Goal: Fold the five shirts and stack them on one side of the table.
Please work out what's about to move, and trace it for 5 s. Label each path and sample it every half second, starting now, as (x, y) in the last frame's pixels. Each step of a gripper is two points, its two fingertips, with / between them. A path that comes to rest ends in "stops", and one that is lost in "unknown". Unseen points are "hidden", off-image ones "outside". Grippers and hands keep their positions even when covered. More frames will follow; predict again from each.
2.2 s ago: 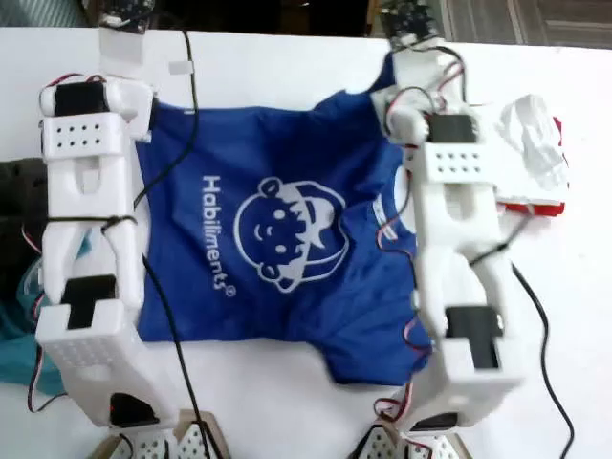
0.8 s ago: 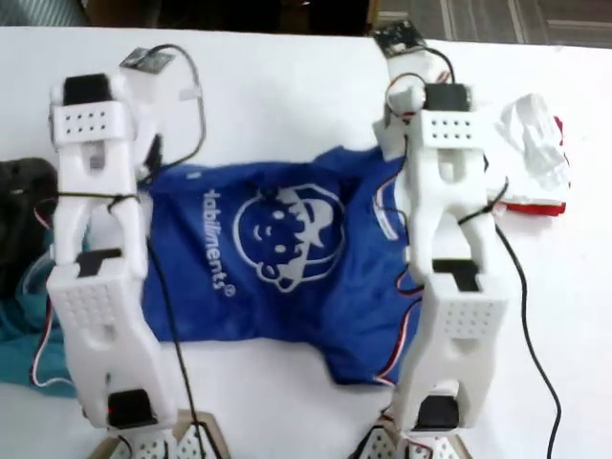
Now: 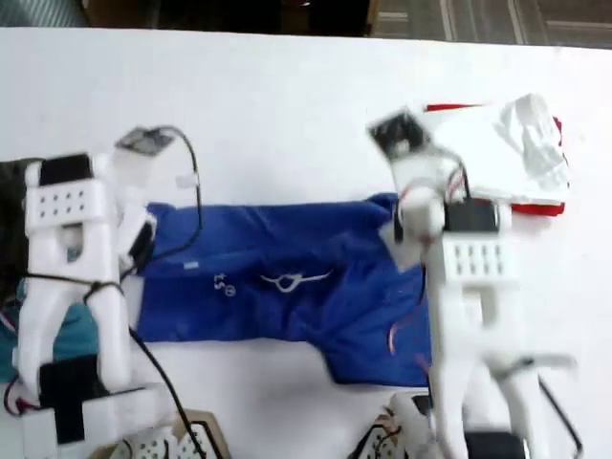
left gripper: (126, 268)/(132, 271) (125, 272)/(139, 273) (124, 277)/(145, 276) (122, 281)/(152, 279) (168, 238)/(185, 241) (160, 239)/(173, 241) (152, 239)/(161, 241) (133, 236)/(150, 236) (139, 263)/(153, 264) (150, 295)/(158, 297) (152, 301)/(159, 303)
right gripper: (405, 265)/(400, 263) (415, 281)/(407, 273) (425, 297)/(414, 283) (434, 313)/(421, 294) (401, 251)/(390, 241) (405, 240)/(397, 233) (410, 228)/(404, 225) (414, 210)/(406, 198) (394, 255)/(383, 237) (370, 311)/(357, 289) (359, 335)/(349, 309)

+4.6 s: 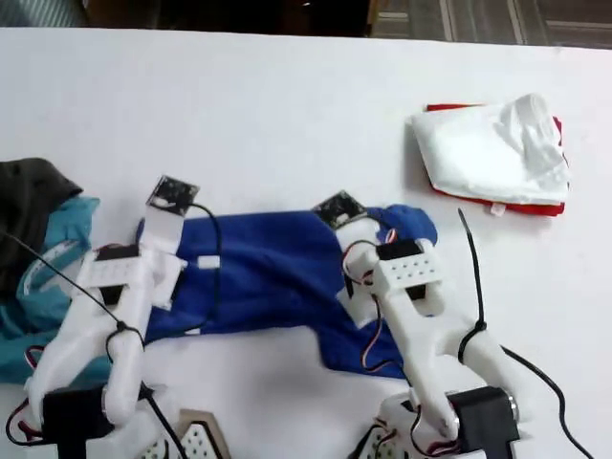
right gripper: (365, 322)/(352, 299) (357, 339)/(348, 311) (350, 355)/(344, 323) (348, 365)/(345, 331) (370, 356)/(361, 327) (376, 373)/(374, 339) (371, 379)/(372, 343) (353, 383)/(356, 346) (351, 387)/(355, 352) (348, 381)/(351, 358) (353, 363)/(354, 356)

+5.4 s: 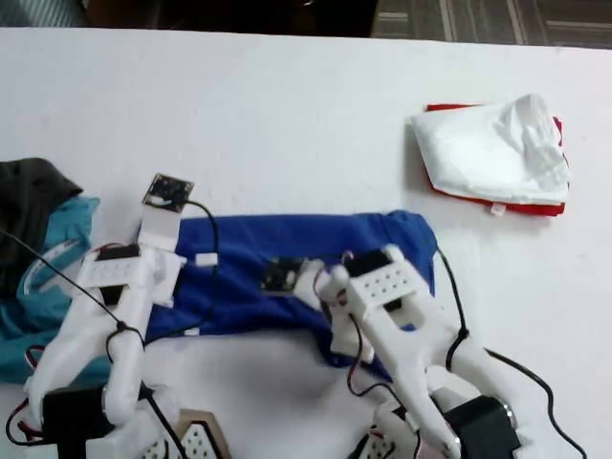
blue T-shirt: (291, 280) (286, 268) (283, 261) (282, 260) (282, 260) stops
left gripper: (153, 301)/(160, 303) (153, 301)/(160, 303) (153, 301)/(160, 303) (153, 301)/(160, 303) (153, 301)/(159, 302) (152, 300)/(159, 302) (152, 299)/(158, 301) (147, 298)/(154, 300) (141, 296)/(147, 297) stops
right gripper: (351, 355)/(352, 347) (358, 285)/(357, 278) (350, 245)/(349, 238) (352, 229)/(344, 205) (330, 245)/(316, 221) (301, 267)/(283, 248) (283, 277)/(263, 261) (276, 279)/(256, 263) (273, 293)/(252, 275) (265, 297)/(246, 280) (267, 305)/(247, 287)

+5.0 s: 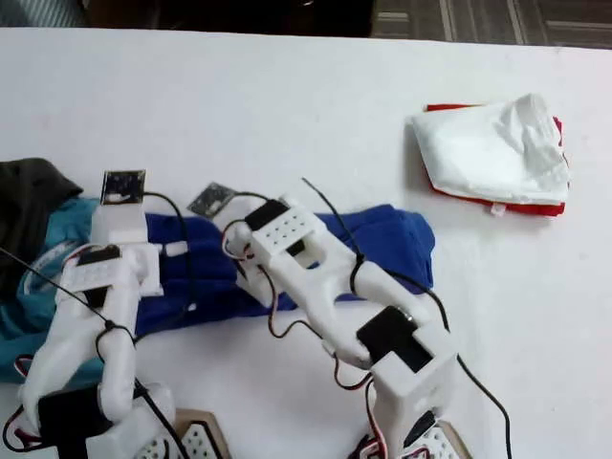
blue T-shirt: (280, 265) (280, 266) (279, 267) (278, 267) (278, 267) (278, 267) (278, 267) (278, 267) (274, 267) (265, 268) (270, 268)
left gripper: (141, 296)/(147, 297) (141, 296)/(147, 297) (141, 296)/(147, 297) (137, 289)/(145, 289) (132, 280)/(144, 278) (127, 280)/(157, 270) (125, 288)/(160, 278) (129, 284)/(165, 281) (143, 276)/(164, 276) (167, 271)/(177, 272) (206, 267)/(213, 270)
right gripper: (267, 305)/(247, 287) (258, 292)/(240, 274) (253, 310)/(235, 292) (279, 292)/(262, 273) (319, 263)/(302, 244) (364, 255)/(350, 233) (374, 253)/(362, 230) (391, 253)/(380, 230) (453, 263)/(452, 239) (468, 312)/(468, 292) (474, 332)/(475, 312)

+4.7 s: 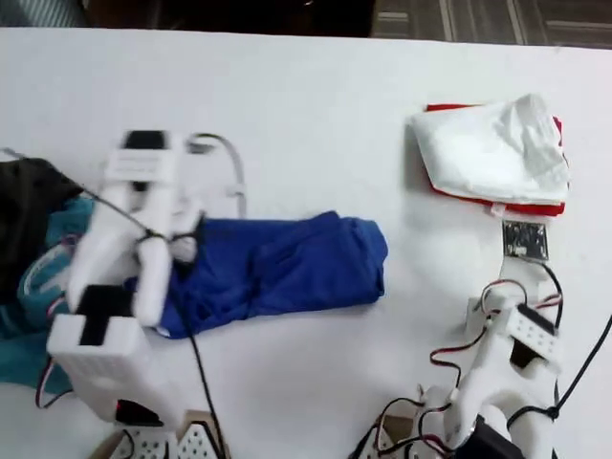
blue T-shirt: (261, 269) (275, 268) (290, 268) (290, 268) (290, 268) (284, 266) (256, 259) stops
left gripper: (176, 269)/(183, 271) (226, 266)/(233, 269) (276, 264)/(283, 268) (262, 262)/(268, 265) (247, 260)/(254, 263) (222, 252)/(229, 255) (156, 220)/(163, 222) (151, 218)/(158, 219) (150, 217)/(157, 219) (153, 218)/(160, 220) (157, 219)/(164, 221)
right gripper: (473, 332)/(474, 313) (474, 331)/(475, 312) (474, 331)/(475, 312) (472, 329)/(473, 310) (470, 328)/(471, 309) (446, 323)/(445, 303) (334, 301)/(319, 281) (306, 305)/(291, 287) (287, 290)/(272, 273) (315, 262)/(300, 244) (353, 233)/(340, 213)

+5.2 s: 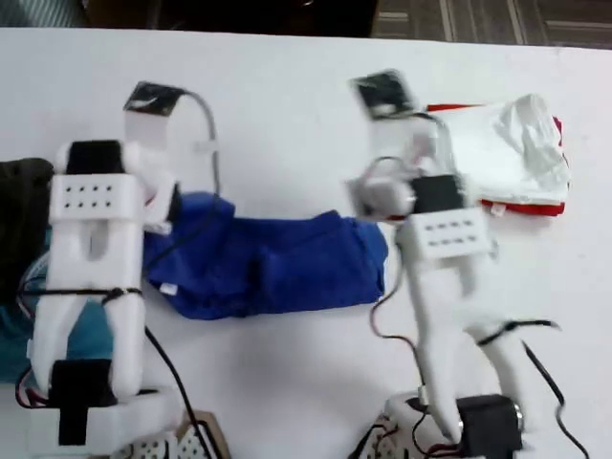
blue T-shirt: (258, 260) (296, 261) (310, 262) (314, 261) stops
left gripper: (159, 220)/(165, 222) (264, 224)/(271, 227) (330, 236)/(336, 240) (345, 225)/(357, 230) (325, 228)/(340, 233) (322, 268)/(329, 272) (344, 289)/(350, 294) (341, 288)/(347, 292) (318, 267)/(324, 271) (287, 241)/(296, 245) (259, 221)/(272, 225)
right gripper: (368, 221)/(356, 201) (449, 298)/(451, 277) (464, 352)/(466, 332) (462, 354)/(464, 334) (462, 354)/(464, 334) (462, 354)/(464, 334) (462, 354)/(464, 334) (462, 354)/(464, 334) (462, 354)/(464, 334) (463, 348)/(465, 327) (464, 338)/(467, 317)

